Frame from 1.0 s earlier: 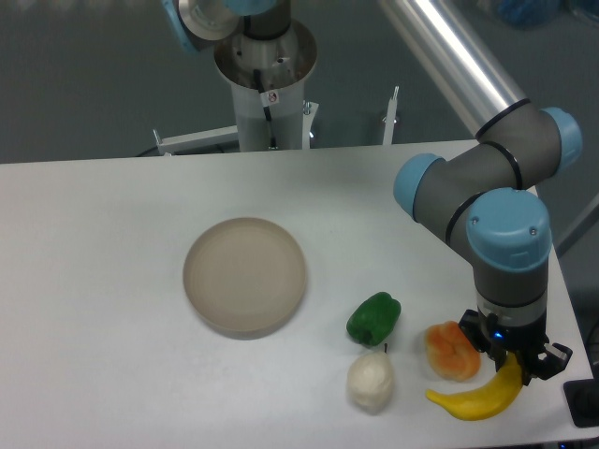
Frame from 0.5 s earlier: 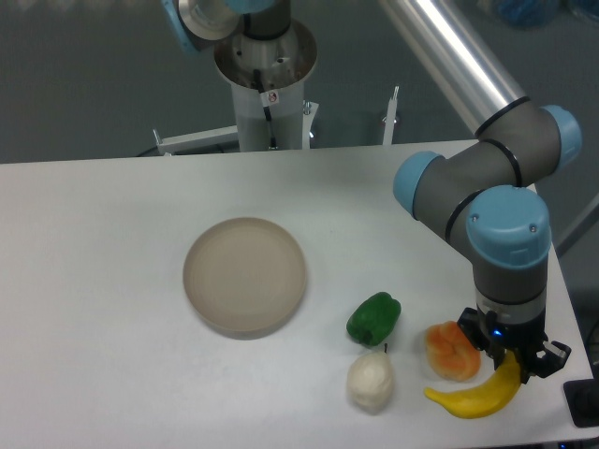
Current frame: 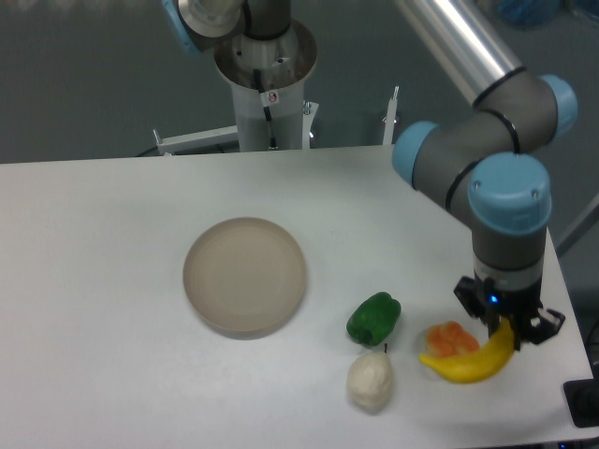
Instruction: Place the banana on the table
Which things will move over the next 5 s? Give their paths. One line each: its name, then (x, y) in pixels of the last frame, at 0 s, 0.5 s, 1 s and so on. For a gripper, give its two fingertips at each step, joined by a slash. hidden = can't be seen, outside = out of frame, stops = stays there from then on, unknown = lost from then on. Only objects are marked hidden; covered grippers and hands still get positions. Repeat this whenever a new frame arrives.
yellow banana: (477, 359) (465, 276) (446, 224) (416, 209) (401, 214) (395, 229) stops
gripper: (519, 345)/(499, 337) (501, 269)/(484, 260) (483, 207)/(470, 197) (440, 206)/(428, 196) (424, 211)/(412, 203) (418, 225)/(406, 217) (418, 226)/(406, 218) (423, 230)/(403, 217) (459, 240)/(418, 216) (492, 262)/(442, 240) (524, 285)/(469, 263)

